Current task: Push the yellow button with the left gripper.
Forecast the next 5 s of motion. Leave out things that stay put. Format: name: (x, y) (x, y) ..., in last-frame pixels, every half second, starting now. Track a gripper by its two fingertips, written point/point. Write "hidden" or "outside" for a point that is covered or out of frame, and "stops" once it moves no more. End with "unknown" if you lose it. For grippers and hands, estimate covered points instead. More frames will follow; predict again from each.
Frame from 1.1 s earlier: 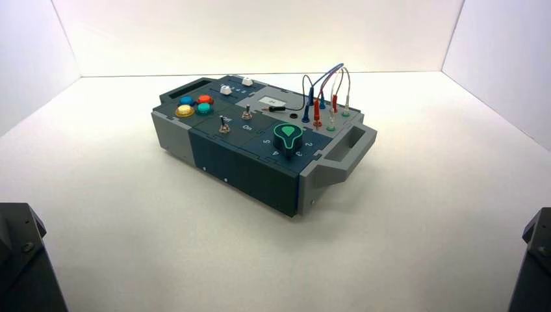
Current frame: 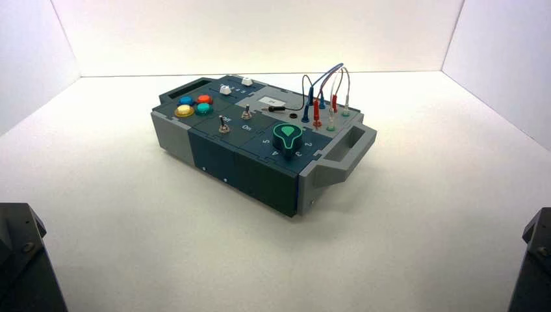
robot's left gripper: outside outside outside (140, 19)/(140, 19) (170, 56)/(170, 56) (180, 84)/(180, 84) (185, 95)/(185, 95) (185, 97)/(185, 97) (185, 104)/(185, 104) (180, 106)/(180, 106) (180, 103)/(180, 103)

